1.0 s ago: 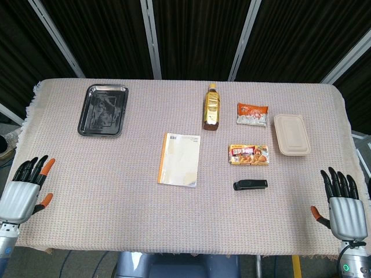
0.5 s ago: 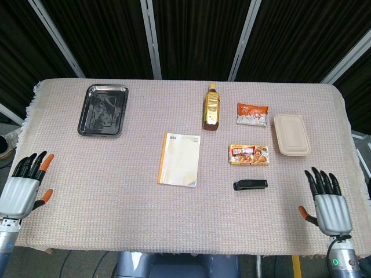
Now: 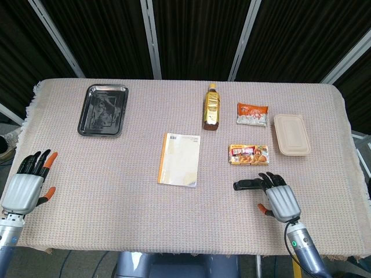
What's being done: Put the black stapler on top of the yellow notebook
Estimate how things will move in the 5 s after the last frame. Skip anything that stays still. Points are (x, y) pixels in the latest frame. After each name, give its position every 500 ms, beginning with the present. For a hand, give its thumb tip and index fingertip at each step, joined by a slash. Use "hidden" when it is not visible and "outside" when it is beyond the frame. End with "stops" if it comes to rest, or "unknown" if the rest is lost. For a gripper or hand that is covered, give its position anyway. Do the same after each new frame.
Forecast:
black stapler: (250, 185) (250, 185) (250, 184) (244, 183) (224, 181) (196, 177) (181, 175) (173, 175) stops
left robot hand: (54, 188)/(56, 153) (54, 187)/(57, 152) (55, 186)/(58, 151) (55, 186)/(58, 151) (55, 185)/(57, 151) (53, 185)/(56, 151) (50, 183)/(51, 149) stops
right robot hand: (259, 204)/(259, 174) (253, 196)/(249, 173) (252, 192)/(249, 173) (246, 189)/(243, 172) (227, 188)/(222, 171) (200, 185)/(191, 166) (185, 182)/(174, 165) (176, 182)/(165, 166) (176, 182)/(165, 164) (177, 182)/(161, 159) (196, 180)/(181, 152)

